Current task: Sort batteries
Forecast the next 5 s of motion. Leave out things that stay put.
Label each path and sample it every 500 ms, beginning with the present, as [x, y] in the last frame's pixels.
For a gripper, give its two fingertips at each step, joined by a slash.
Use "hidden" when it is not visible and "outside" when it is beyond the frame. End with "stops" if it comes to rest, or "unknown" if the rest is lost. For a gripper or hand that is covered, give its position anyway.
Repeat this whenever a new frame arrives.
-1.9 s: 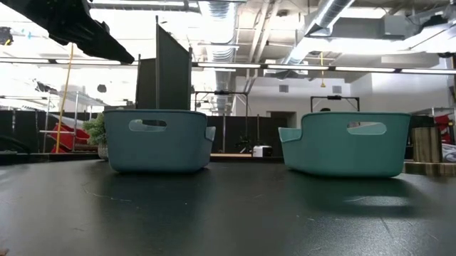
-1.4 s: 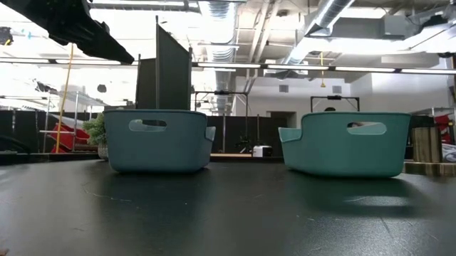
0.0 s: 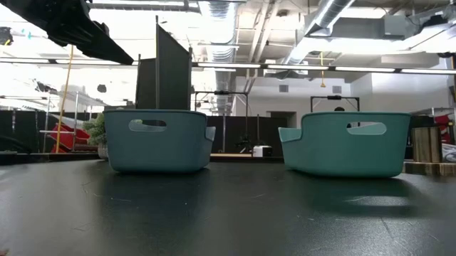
left gripper: [130, 64]/[133, 60] [130, 64]/[133, 60] [130, 64]/[133, 60] [130, 64]/[133, 60] [129, 66]/[132, 62] [126, 70]/[129, 66] [124, 72]/[127, 69] stops
right gripper: outside outside outside outside [340, 85]/[351, 82] [333, 92]/[348, 87] outside outside outside outside outside

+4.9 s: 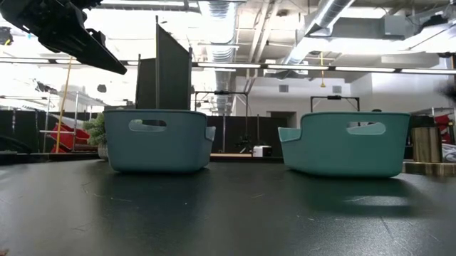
left gripper: [123, 74]/[126, 70] [123, 74]/[126, 70] [117, 80]/[120, 78] outside outside outside outside outside outside outside outside
right gripper: outside [333, 95]/[340, 91] [313, 88]/[331, 84] [324, 80]/[322, 76] stops

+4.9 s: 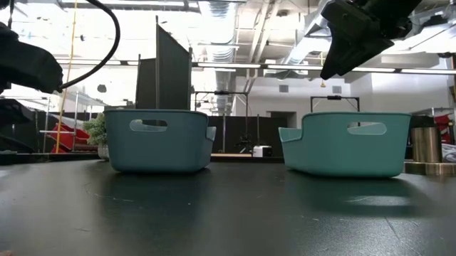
black and silver battery: hidden hidden [1, 171] [54, 89] [157, 83] hidden hidden hidden hidden hidden hidden
left gripper: outside outside [0, 174]/[1, 169] [47, 92]/[58, 89] [152, 87]/[160, 84] [128, 80]/[142, 82] outside outside outside outside outside

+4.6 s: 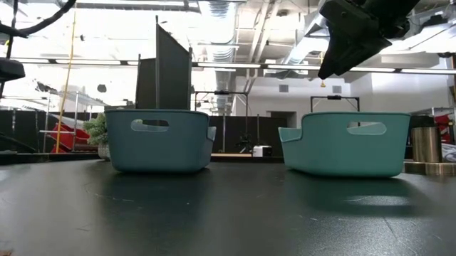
left gripper: outside outside outside outside outside outside outside outside outside [155, 81]/[160, 78] [128, 81]/[136, 81]

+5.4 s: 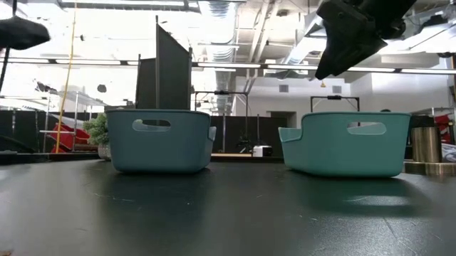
black and silver battery: hidden hidden hidden hidden [116, 76] [164, 85] hidden hidden hidden hidden hidden
left gripper: outside outside outside outside [116, 78]/[122, 74] [160, 92]/[167, 87] [145, 94]/[155, 90] outside outside outside outside

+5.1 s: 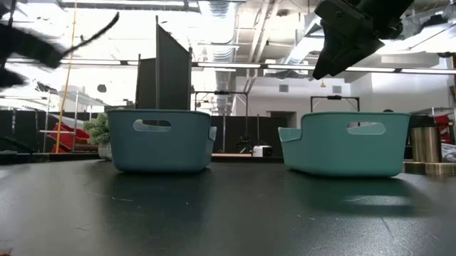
black and silver battery: hidden [134, 46] [162, 76] hidden hidden hidden hidden hidden hidden hidden hidden
left gripper: outside [131, 50]/[136, 46] [164, 76]/[169, 72] [170, 67]/[175, 63] outside outside outside [130, 73]/[130, 70] [126, 70]/[126, 67] [123, 68]/[123, 64] [119, 65]/[119, 61]
right gripper: [316, 80]/[313, 76] [313, 80]/[311, 77] [311, 79]/[308, 76] [298, 55]/[295, 51] [265, 17]/[263, 12] [262, 20]/[261, 15] [308, 39]/[307, 34] [353, 58]/[353, 54] [356, 60]/[355, 56] [358, 62]/[357, 58] [361, 65]/[360, 60]

